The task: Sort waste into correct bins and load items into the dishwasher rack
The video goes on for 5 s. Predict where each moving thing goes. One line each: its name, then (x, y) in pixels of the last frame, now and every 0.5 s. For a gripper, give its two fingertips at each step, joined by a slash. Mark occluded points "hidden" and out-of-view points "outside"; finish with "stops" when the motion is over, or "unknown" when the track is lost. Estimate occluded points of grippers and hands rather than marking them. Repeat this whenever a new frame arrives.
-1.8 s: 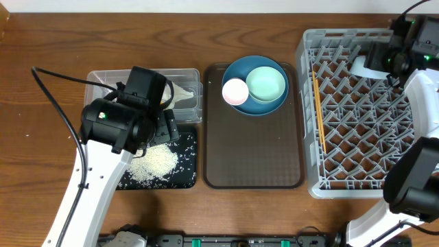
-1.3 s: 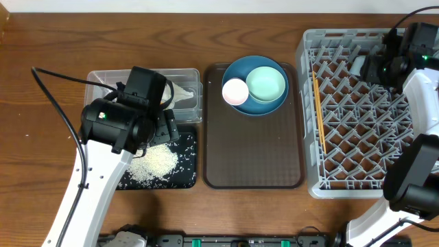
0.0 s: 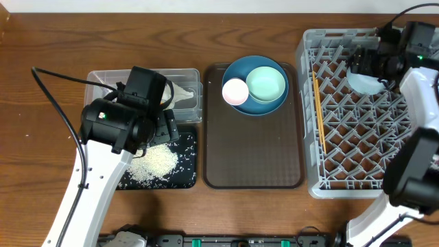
pink cup: (235, 91) (235, 91) (235, 91) (235, 91) (235, 91) (235, 91) (235, 91) (235, 91) (230, 89) (225, 87) (242, 98)
left gripper: (171, 132)/(169, 132) (171, 132)/(169, 132) (171, 132)/(169, 132) (198, 102)/(194, 102) (228, 94)/(220, 94) (233, 93)/(221, 93) (232, 93)/(223, 93) (229, 92)/(225, 93) (221, 89)/(217, 91) (212, 86)/(209, 89) (228, 95)/(226, 98)
right gripper: (350, 60)/(350, 69) (337, 70)/(338, 77) (325, 85)/(327, 91) (299, 93)/(300, 98) (289, 92)/(290, 97) (292, 92)/(292, 97) (292, 92)/(293, 97) (292, 92)/(293, 97) (289, 93)/(290, 99) (286, 94)/(287, 100) (280, 93)/(281, 116)

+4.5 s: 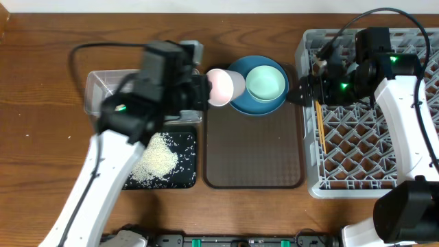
pink cup: (225, 87) (242, 98) (254, 102) (263, 109) (271, 116) (273, 114) (275, 112) (277, 115) (279, 118) (278, 119) (282, 115)
left gripper: (212, 86)/(209, 89) (228, 95)/(226, 98) (240, 97)/(239, 101) (251, 104)/(249, 108) (259, 111)/(257, 114) (260, 109)/(258, 113) (262, 109)/(260, 112) (264, 111)/(262, 115) (265, 114)/(264, 117) (256, 104)/(255, 107) (235, 86)/(233, 90)
right gripper: (286, 94)/(287, 100) (280, 93)/(281, 116) (277, 89)/(273, 127) (271, 93)/(272, 135) (267, 97)/(272, 140) (269, 93)/(273, 135) (268, 88)/(275, 133) (271, 92)/(277, 136) (276, 99)/(279, 139) (279, 102)/(278, 139) (284, 99)/(281, 133)

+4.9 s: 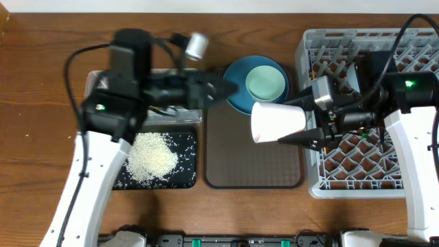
pink cup: (278, 122) (298, 89) (346, 92) (362, 104) (360, 107) (356, 107) (356, 110) (354, 112) (353, 113) (347, 114) (344, 114)
left gripper: (237, 86)/(236, 91) (224, 85)/(223, 89) stops
right gripper: (280, 104)/(278, 141) (301, 79)/(293, 103) (343, 82)/(338, 103) (354, 91)/(350, 113) (351, 94)/(347, 115) (347, 95)/(344, 117) (347, 98)/(344, 120) (345, 100)/(342, 122) (344, 98)/(340, 123) (339, 97)/(335, 121) (317, 99)/(315, 112)

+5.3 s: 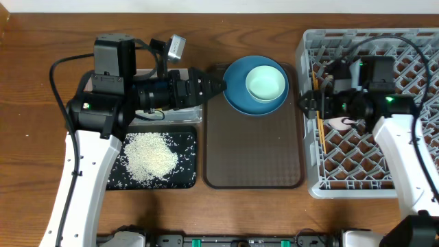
mint green bowl: (265, 84) (265, 84) (265, 84) (265, 84) (265, 84) (265, 84) (265, 84) (265, 84) (259, 96) (263, 102) (267, 109)
dark blue plate: (255, 85) (255, 85) (255, 85) (255, 85) (255, 85) (255, 85) (255, 85) (255, 85) (250, 92) stops
left gripper: (226, 84)/(226, 87) (226, 84)/(226, 87) (226, 82)/(225, 85) (218, 78)/(217, 84) (238, 82)/(230, 90) (255, 87)/(242, 96) (258, 93)/(248, 100) (255, 95)/(251, 99) (249, 102)/(246, 106) (253, 108)/(249, 111) (257, 114)/(253, 117)
right gripper: (298, 100)/(300, 108) (285, 102)/(287, 110) (290, 102)/(292, 110) (290, 102)/(292, 110) (290, 102)/(292, 110) (290, 102)/(292, 110) (290, 102)/(292, 110) (290, 102)/(292, 110) (290, 102)/(292, 110) (288, 102)/(292, 111) (286, 103)/(291, 112)

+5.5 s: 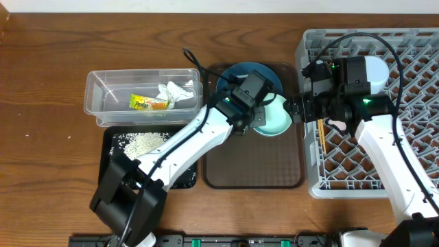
mint green bowl: (272, 115) (275, 116) (276, 116) (277, 114) (283, 109) (293, 94) (326, 66) (408, 57) hidden hidden hidden
left gripper: (261, 119)/(257, 123) (263, 120)/(259, 123) (265, 120)/(260, 124) (265, 116)/(259, 121) (260, 100)/(254, 108) (256, 90)/(253, 98) stops
right gripper: (283, 104)/(290, 113) (282, 104)/(291, 116) (284, 105)/(292, 116) (288, 107)/(293, 114) (294, 106)/(299, 111) (301, 98)/(306, 103) (329, 73)/(334, 77) (410, 64)/(414, 68) outside outside outside

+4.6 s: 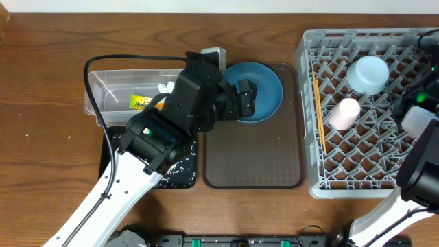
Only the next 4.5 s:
mint green bowl: hidden (437, 59) (432, 67) (425, 78) (419, 87) (416, 88) stops
right gripper: outside (433, 47)/(438, 50) (429, 52)/(431, 57) (422, 61)/(420, 67) (419, 71)/(415, 77) (422, 84)/(421, 89) (426, 96)/(428, 101) (407, 92)/(409, 97) (384, 84)/(386, 91) (361, 77)/(363, 84)

